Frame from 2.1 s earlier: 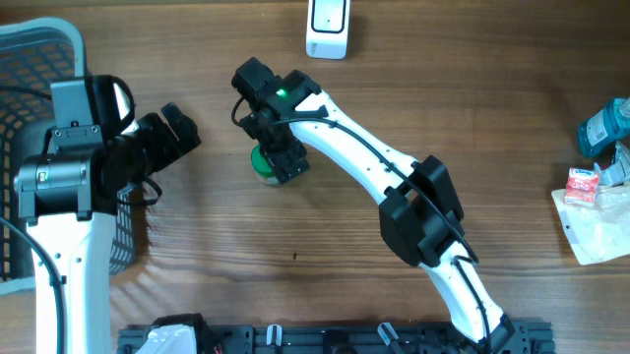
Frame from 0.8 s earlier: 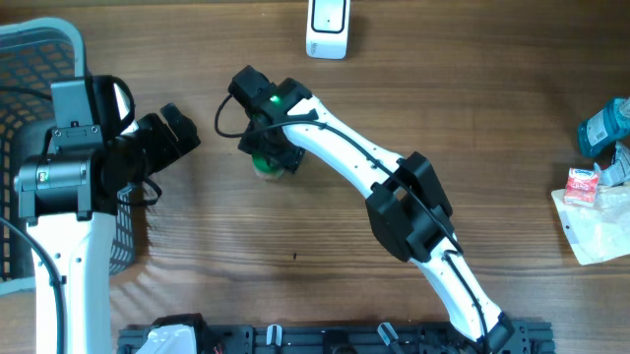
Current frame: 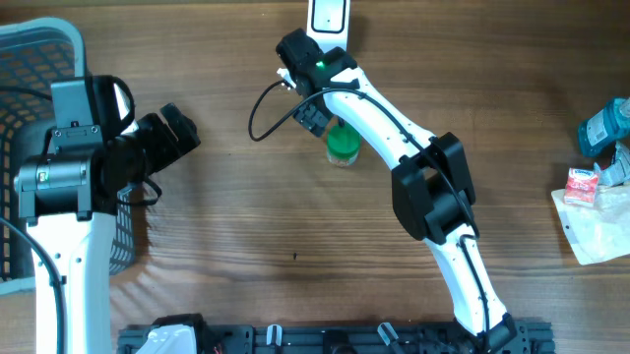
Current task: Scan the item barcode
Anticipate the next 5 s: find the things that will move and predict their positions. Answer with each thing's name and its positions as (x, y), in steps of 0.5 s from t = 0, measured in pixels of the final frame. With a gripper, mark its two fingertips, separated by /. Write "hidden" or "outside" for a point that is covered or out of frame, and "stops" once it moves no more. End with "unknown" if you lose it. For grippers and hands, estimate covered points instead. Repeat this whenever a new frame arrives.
small jar with green lid: (343, 145) (343, 145) (343, 145) (343, 145) (343, 145) (343, 145) (342, 144) (339, 137) (337, 130) stops
robot's right gripper: (317, 120)/(344, 85) (312, 73)/(364, 70) (337, 64)/(389, 93) (331, 104)/(339, 152) (346, 105)/(348, 149) (342, 115)/(346, 156) (338, 127)/(346, 164) (336, 128)/(351, 152) (320, 122)/(349, 126) (318, 129)/(351, 102) (314, 115)/(355, 92)

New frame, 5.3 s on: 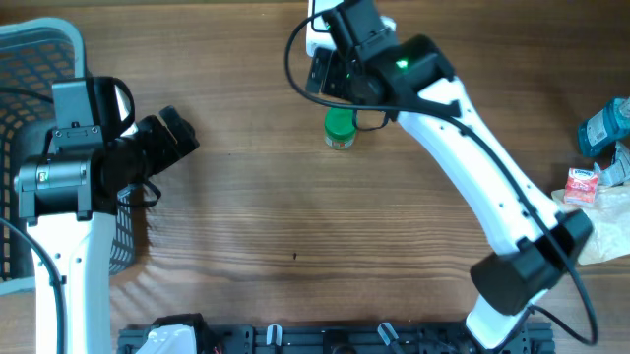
small jar with green lid: (340, 128) (340, 128) (340, 128) (340, 128) (341, 129) (344, 134) (348, 137) (354, 137) (359, 138) (357, 148) (349, 154)
robot's right gripper: (317, 70)/(369, 87) (312, 95)/(346, 130) (321, 105)/(350, 139) (325, 114)/(349, 141) (325, 119)/(355, 147) (328, 128)/(361, 152) (328, 138)/(360, 156) (332, 138)/(364, 155) (346, 137)/(371, 150) (343, 150)/(369, 162) (329, 153)/(358, 168)

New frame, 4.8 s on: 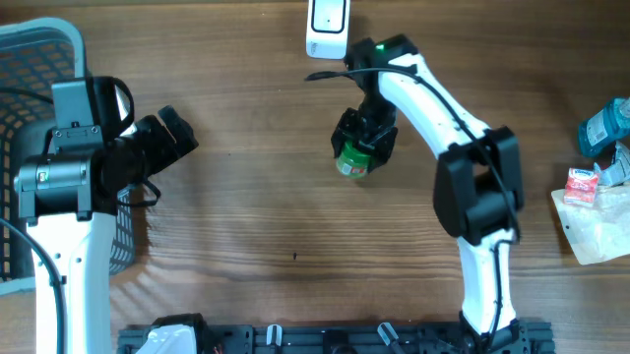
small jar with green lid: (355, 155) (337, 152) (325, 107) (321, 63) hidden hidden (318, 4) hidden hidden hidden hidden
robot's right gripper: (337, 157)/(366, 169) (312, 149)/(339, 170) (305, 129)/(330, 148) (314, 17)/(341, 21) outside outside (309, 2)/outside (315, 7)/outside (318, 11)/outside (409, 15)/(446, 17) (528, 88)/(554, 111)

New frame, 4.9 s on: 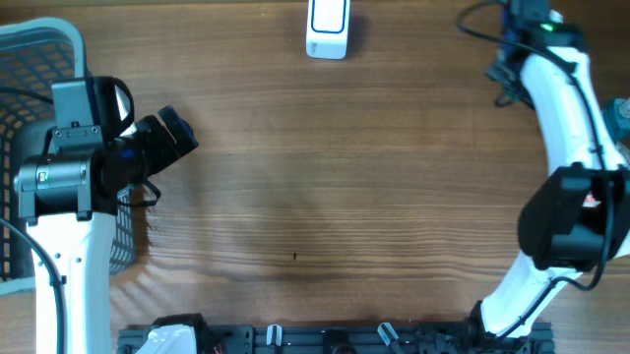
robot's left gripper: (141, 162)/(188, 129) (141, 162)/(188, 129) (119, 102)/(167, 70) outside/(75, 1) outside/(23, 83) outside/(88, 182) outside/(107, 290) outside outside/(28, 331) outside/(81, 256) (17, 252)/(114, 241)
robot's right gripper: (512, 78)/(541, 98) (535, 126)/(556, 152) (529, 115)/(558, 150) (565, 30)/(605, 64) outside outside outside outside (517, 183)/(574, 171) (504, 170)/(540, 187) (508, 172)/(540, 192)

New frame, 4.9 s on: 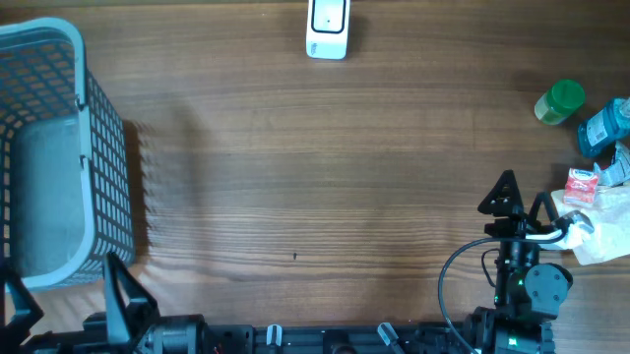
robot's left gripper: (5, 259)/(105, 246) (31, 246)/(124, 234) (75, 215)/(155, 205) (145, 178)/(206, 180) (157, 187)/(212, 188) stops
robot's right gripper: (507, 172)/(539, 192) (508, 172)/(539, 192) (508, 172)/(540, 192) (508, 172)/(539, 193) (508, 172)/(539, 193) (508, 172)/(539, 193) (508, 172)/(539, 193) (466, 176)/(510, 182) (461, 177)/(509, 181) stops

